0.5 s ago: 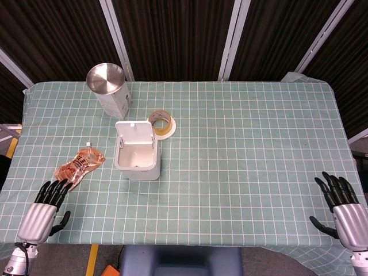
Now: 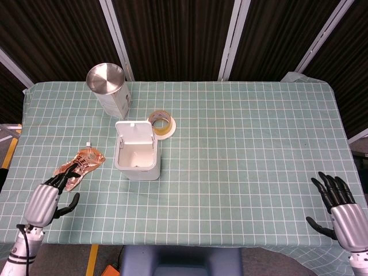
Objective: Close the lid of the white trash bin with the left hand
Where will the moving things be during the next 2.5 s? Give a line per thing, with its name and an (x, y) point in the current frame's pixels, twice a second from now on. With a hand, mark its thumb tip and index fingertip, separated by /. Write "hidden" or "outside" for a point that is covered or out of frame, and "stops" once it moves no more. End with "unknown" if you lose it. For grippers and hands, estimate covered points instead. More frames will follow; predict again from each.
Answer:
white trash bin lid: (135, 132) (135, 132) (135, 132) (135, 137) (136, 148) (137, 150)
left robot hand: (78, 194)/(77, 164) (109, 135)/(112, 113) (134, 132)/(139, 113) (134, 148)/(141, 130) (126, 171)/(135, 153) (126, 181)/(136, 163)
right robot hand: (307, 218)/(312, 179) (299, 224)/(300, 186) (300, 224)/(301, 184) (301, 226)/(301, 186) (298, 227)/(298, 187) (298, 228)/(297, 187)

